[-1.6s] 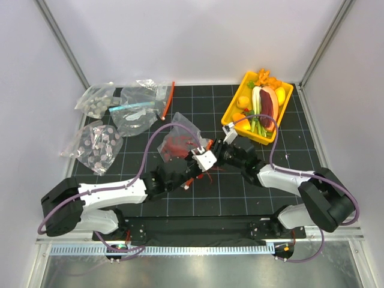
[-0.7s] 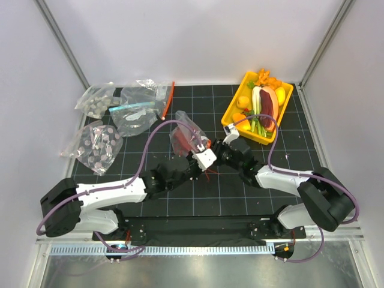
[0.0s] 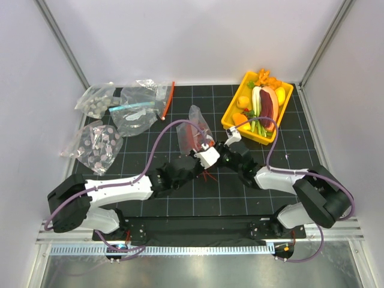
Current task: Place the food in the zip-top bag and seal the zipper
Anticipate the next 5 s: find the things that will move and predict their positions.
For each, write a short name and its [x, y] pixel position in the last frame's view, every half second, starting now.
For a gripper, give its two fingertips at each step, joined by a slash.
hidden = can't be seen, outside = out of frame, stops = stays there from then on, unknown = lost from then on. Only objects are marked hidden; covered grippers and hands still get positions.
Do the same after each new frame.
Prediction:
orange-yellow toy mango: [241, 122] [241, 122] [241, 122] [241, 122] [241, 122] [240, 122] [239, 122] [239, 122] hidden [238, 126] [221, 157]
robot's left gripper: [203, 157]/[203, 157] [200, 153]/[200, 153] [198, 151]/[198, 151] [200, 152]/[200, 152] [201, 153]/[201, 153] [200, 153]/[200, 153] [200, 153]/[200, 153] [200, 153]/[200, 153] stops
robot's right gripper: [202, 155]/[206, 155] [204, 153]/[214, 155] [221, 141]/[235, 143] [237, 120]/[257, 125] [235, 124]/[254, 126] [243, 117]/[251, 119] [234, 115]/[251, 117] [233, 123]/[250, 124] [236, 124]/[246, 125] [236, 121]/[245, 122] [223, 164]/[231, 162]

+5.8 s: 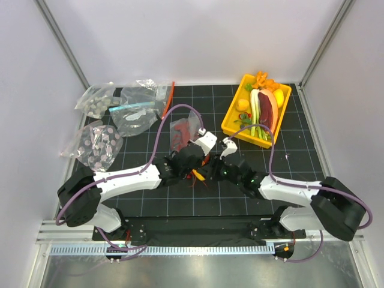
clear zip-top bag with orange zipper: [187, 137] [187, 137] [186, 137] [186, 137] [186, 137] [186, 137] [186, 137] [186, 137] [190, 141] [195, 148] [202, 155]
red toy lobster: [190, 148] [188, 148] [187, 148] [187, 148] [188, 148] [188, 148] [188, 148] [188, 149] [193, 152] [200, 158] [209, 163]
orange-yellow toy mango: [201, 169] [201, 170] [215, 181] [223, 189] [225, 190] [225, 190] [225, 189] [223, 186] [217, 173] [220, 160] [221, 149]
robot's left gripper: [198, 152]/[198, 152] [197, 151]/[197, 151] [197, 151]/[197, 151] [197, 151]/[197, 151] [197, 151]/[197, 151] [197, 151]/[197, 151] [197, 151]/[197, 151] [197, 151]/[197, 151] [202, 147]/[202, 147] [210, 144]/[210, 144] [216, 137]/[216, 137]
robot's right gripper: [199, 170]/[207, 170] [190, 158]/[203, 159] [194, 161]/[208, 160] [212, 170]/[228, 167] [236, 176]/[255, 183] [234, 181]/[251, 192] [225, 183]/[238, 196] [228, 178]/[238, 187] [216, 168]/[230, 170] [223, 157]/[237, 155] [216, 146]/[232, 143]

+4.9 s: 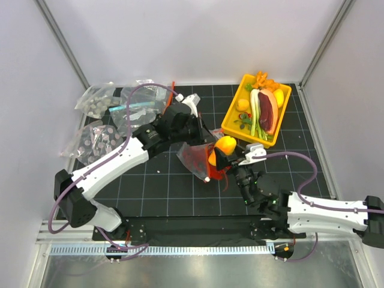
clear zip-top bag with orange zipper: [199, 155] [206, 153] [205, 152] [202, 151] [194, 153] [189, 156] [187, 159] [187, 160] stops
red toy lobster: [206, 163] [214, 162] [213, 160] [210, 159] [202, 162] [197, 166] [196, 170] stops
orange-yellow toy mango: [222, 150] [222, 143] [212, 149] [202, 153] [194, 155] [190, 160] [188, 163] [189, 164] [190, 162] [194, 159] [203, 155]
robot's left gripper: [214, 139]/[214, 139] [218, 134]/[218, 134] [216, 132]/[216, 132] [212, 131]/[212, 131] [206, 134]/[206, 134] [203, 147]/[203, 147] [204, 151]/[204, 151] [205, 153]/[205, 153] stops
robot's right gripper: [217, 147]/[233, 143] [215, 139]/[232, 137] [210, 144]/[230, 139] [209, 145]/[221, 140] [209, 156]/[218, 151] [195, 164]/[207, 154] [191, 171]/[202, 159] [189, 173]/[200, 161] [189, 170]/[199, 160] [198, 164]/[209, 155] [203, 160]/[215, 153]

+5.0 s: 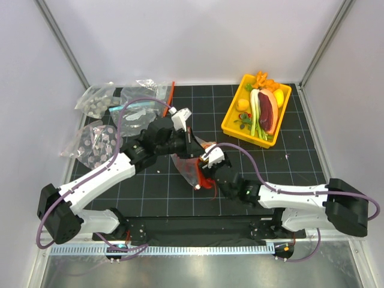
clear zip-top bag with orange zipper: [190, 161] [189, 158] [188, 156] [185, 154] [181, 149] [179, 145] stops
red toy lobster: [197, 170] [196, 168] [194, 167] [193, 167] [189, 161] [184, 156] stops
orange-yellow toy mango: [203, 155] [203, 153] [202, 153] [198, 149] [192, 141] [187, 135] stops
robot's left gripper: [207, 153]/[207, 153] [206, 150]/[206, 150] [203, 148]/[203, 148] [206, 151]/[206, 151] [205, 149]/[205, 149] [190, 142]/[190, 142] [190, 143]/[190, 143] [191, 145]/[191, 145] stops
robot's right gripper: [203, 160]/[215, 153] [205, 156]/[220, 148] [212, 159]/[212, 159] [205, 156]/[205, 156] [210, 150]/[210, 150] [232, 138]/[232, 138] [231, 114]/[247, 117] [237, 104]/[252, 106] stops

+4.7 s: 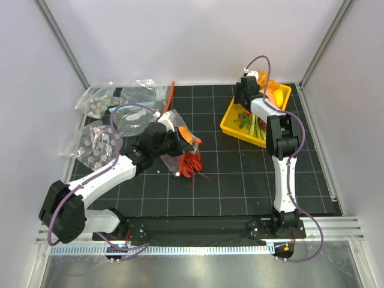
clear zip-top bag with orange zipper: [178, 145] [178, 145] [178, 145] [180, 147] [183, 153] [187, 158] [184, 164] [178, 163] [163, 157] [155, 156] [154, 155]
red toy lobster: [184, 158] [184, 158] [185, 158] [187, 161] [191, 166] [196, 170] [192, 172] [188, 171] [173, 162] [164, 161] [161, 160]
orange-yellow toy mango: [185, 136] [186, 136] [186, 136] [188, 138] [192, 143] [191, 147] [185, 153] [174, 153] [161, 149] hidden hidden
small round yellow-orange fruit: hidden hidden [208, 146] [205, 148] [199, 151] [199, 150] [197, 152] [189, 151] [171, 144] [161, 143] [158, 142]
robot's left gripper: [192, 147]/[192, 147] [194, 147]/[194, 147] [194, 146]/[194, 146] [192, 144]/[192, 144] [198, 146]/[198, 146] [197, 145]/[197, 145] [198, 146]/[198, 146] [190, 140]/[190, 140] [168, 135]/[168, 135] [158, 133]/[158, 133] [156, 133]/[156, 133]
robot's right gripper: [239, 100]/[250, 101] [227, 106]/[240, 104] [207, 147]/[220, 143] [196, 154]/[208, 149] [188, 162]/[199, 154] [195, 152]/[208, 146] [188, 157]/[205, 148] [194, 151]/[210, 143] [193, 157]/[202, 150] [175, 177]/[181, 170] [169, 177]/[179, 171]

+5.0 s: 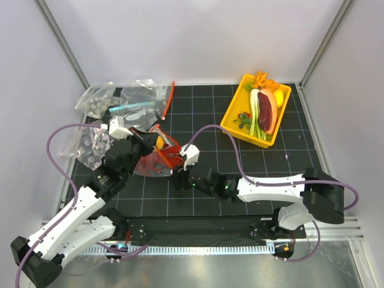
clear zip-top bag with orange zipper: [154, 155] [154, 154] [155, 149] [155, 151] [155, 151] [159, 155] [165, 164] [173, 164] [180, 162] [181, 163] [182, 166]
red toy lobster: [161, 160] [160, 158] [161, 155] [161, 155] [162, 155] [164, 158] [164, 169] [172, 171] [177, 169] [179, 171] [180, 172]
orange-yellow toy mango: hidden hidden [146, 134] [147, 137] [149, 141] [154, 148] [163, 162] [167, 167] [175, 164] [176, 166] [177, 166]
small round yellow-orange fruit: [158, 142] [157, 141] [158, 137] [159, 139] [160, 139] [168, 141] [183, 154] [189, 153] [193, 151] [193, 153] [192, 158]
robot's left gripper: [156, 133]/[156, 133] [157, 133]/[157, 133] [158, 133]/[158, 133] [159, 134]/[159, 134] [161, 134]/[161, 134] [159, 135]/[163, 132] [154, 136]/[169, 130] [169, 140]/[186, 144] [181, 152]/[193, 163] [192, 159]/[194, 162] [187, 160]/[187, 160]
robot's right gripper: [169, 178]/[179, 171] [167, 171]/[175, 168] [169, 166]/[171, 165] [165, 173]/[174, 168] [169, 167]/[172, 166] [179, 159]/[180, 158] [184, 165]/[185, 164] [193, 158]/[195, 157] [197, 156]/[198, 155] [194, 158]/[196, 157] [197, 156]/[206, 150]

